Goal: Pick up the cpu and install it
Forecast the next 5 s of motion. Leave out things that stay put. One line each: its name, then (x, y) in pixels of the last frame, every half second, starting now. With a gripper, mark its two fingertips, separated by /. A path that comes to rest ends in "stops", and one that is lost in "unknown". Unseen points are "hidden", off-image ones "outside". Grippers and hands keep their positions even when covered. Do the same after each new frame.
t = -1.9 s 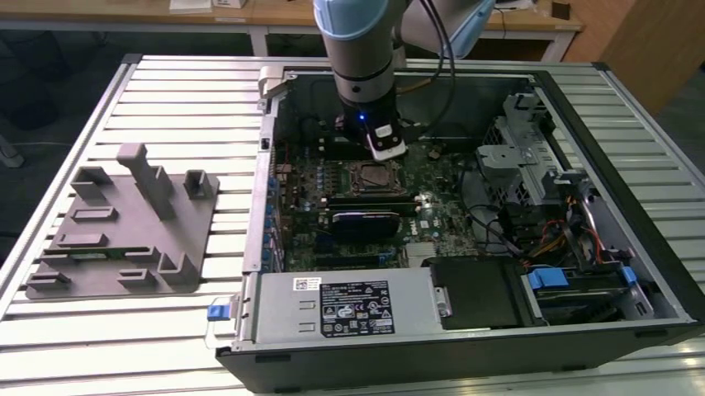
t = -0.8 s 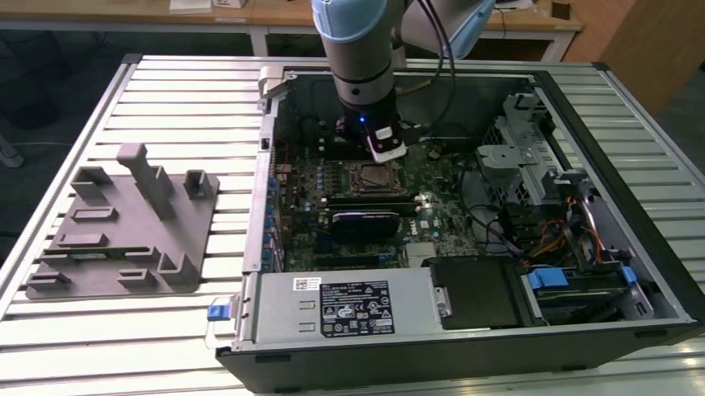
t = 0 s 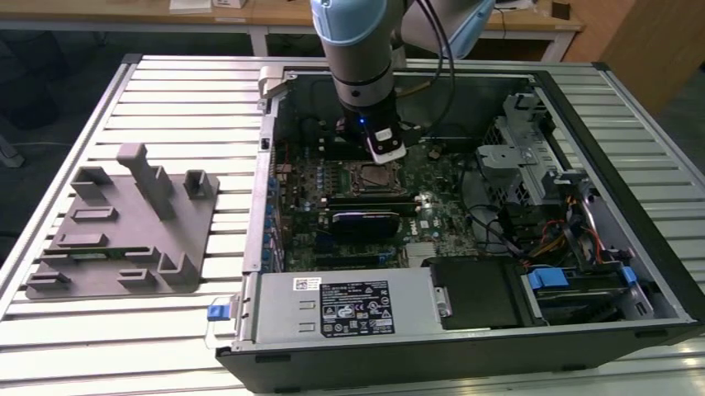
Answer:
gripper: (379, 158)/(379, 158) (380, 157)/(379, 156) (380, 152)/(380, 152) (381, 151)/(381, 151) (382, 155)/(381, 155) (383, 162)/(383, 162) (384, 169)/(384, 169) (385, 175)/(385, 175) (383, 175)/(383, 175) (375, 173)/(375, 173) (371, 171)/(371, 171)

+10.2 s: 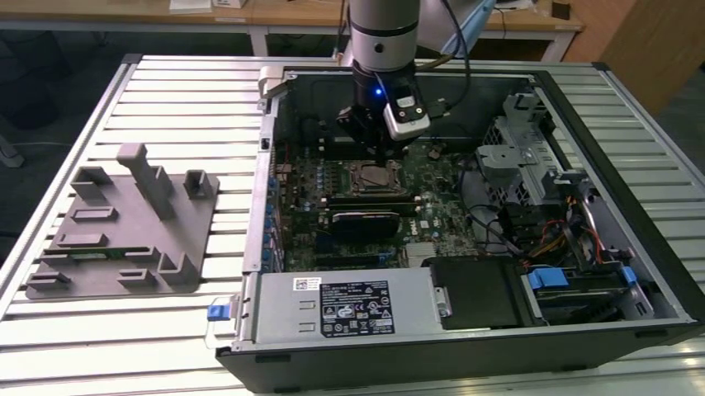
gripper: (381, 164)/(380, 164) (381, 169)/(381, 169) (381, 172)/(380, 172) (380, 174)/(380, 174) (380, 174)/(379, 174) (376, 174)/(376, 174) (373, 175)/(373, 175) stops

